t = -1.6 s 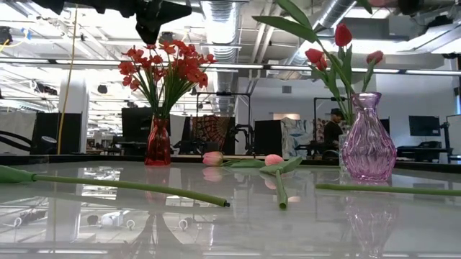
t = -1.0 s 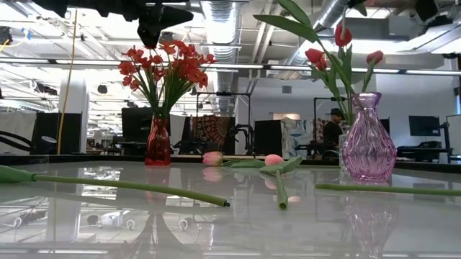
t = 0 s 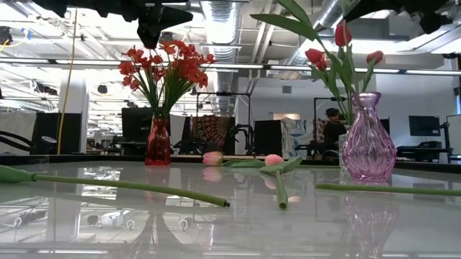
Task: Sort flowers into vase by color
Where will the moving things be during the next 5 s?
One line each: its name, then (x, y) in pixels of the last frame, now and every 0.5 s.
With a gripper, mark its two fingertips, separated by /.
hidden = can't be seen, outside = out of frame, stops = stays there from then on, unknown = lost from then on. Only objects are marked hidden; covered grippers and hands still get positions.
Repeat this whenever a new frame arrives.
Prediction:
pink tulip: (345, 27) (354, 37) (360, 47) (356, 61) (355, 66) (356, 66) (356, 66) (356, 66) (356, 66) hidden hidden
robot's left gripper: (193, 17)/(190, 1) (193, 16)/outside (193, 15)/outside (193, 15)/outside (193, 15)/outside outside outside outside outside outside outside
robot's right gripper: (346, 17)/(345, 17) (357, 28)/(356, 27) (360, 36)/(356, 33) (364, 41)/(353, 29) (379, 50)/(360, 29) (418, 61)/(393, 45) (458, 41)/(433, 54) outside outside outside outside

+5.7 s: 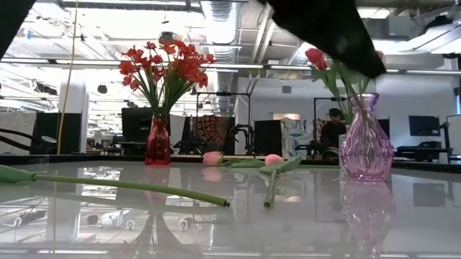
pink tulip: hidden hidden hidden hidden hidden hidden hidden (371, 32) (360, 42) (359, 50) (363, 54)
robot's left gripper: (375, 75)/(375, 75) outside outside outside outside outside outside outside outside outside outside
robot's right gripper: outside outside outside outside outside outside outside outside (351, 5)/(351, 7) (347, 20)/(347, 22) (355, 39)/(355, 41)

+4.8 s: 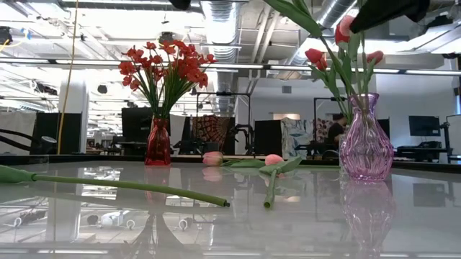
pink tulip: (276, 173) (276, 173) (276, 173) (276, 173) (277, 173) (279, 173) (282, 173) (275, 172) (274, 172) (271, 172) (244, 93)
robot's left gripper: outside outside outside outside (182, 56)/(180, 26) (249, 133)/(273, 119) (277, 172)/(307, 170) (271, 157)/(300, 155) (263, 180)/(291, 179) (274, 179)/(275, 179) (245, 88)/(245, 88)
robot's right gripper: (352, 29)/(352, 30) (351, 47)/(352, 49) (363, 36)/(367, 51) (409, 31)/(402, 54) outside outside outside outside outside outside outside

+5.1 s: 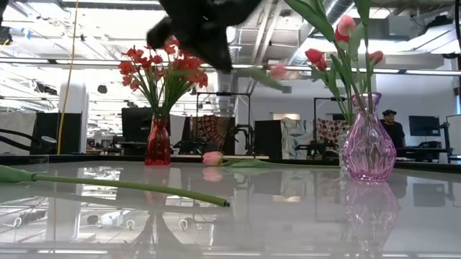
pink tulip: (238, 73) (161, 36) hidden hidden hidden hidden hidden hidden hidden (398, 38) (390, 43)
robot's left gripper: (231, 72)/(231, 72) (231, 5)/(231, 5) outside outside outside outside outside outside outside outside outside

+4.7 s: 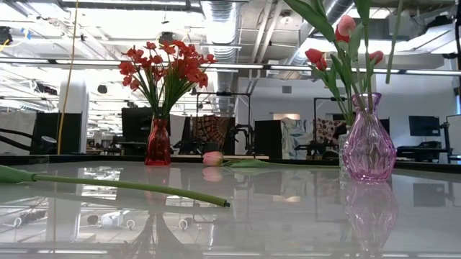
pink tulip: (394, 41) (387, 44) (383, 45) (379, 47) (372, 56) (365, 61) (359, 58) stops
robot's left gripper: outside outside outside outside outside outside (235, 53)/(237, 42) (278, 115)/(284, 116) (285, 147)/(290, 152) (287, 153)/(292, 155) (268, 143)/(272, 144)
robot's right gripper: outside outside outside outside (364, 16)/(365, 18) (363, 49)/(365, 58) (424, 66)/(412, 82) outside outside outside outside

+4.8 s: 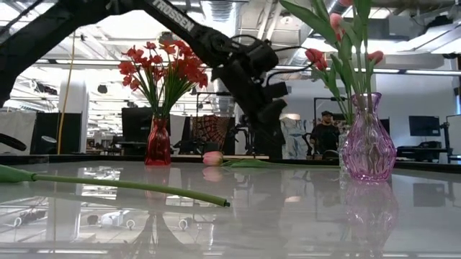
pink tulip: (249, 163) (249, 163) (249, 163) (249, 163) (257, 144) (259, 109) (253, 77) (250, 44) (184, 21) hidden hidden
robot's left gripper: (278, 143)/(283, 144) (254, 149)/(257, 150) (234, 156)/(236, 157) (225, 162)/(226, 163) (234, 153)/(234, 153) (245, 110)/(245, 110) (225, 76)/(225, 76) (222, 33)/(222, 33) outside outside outside

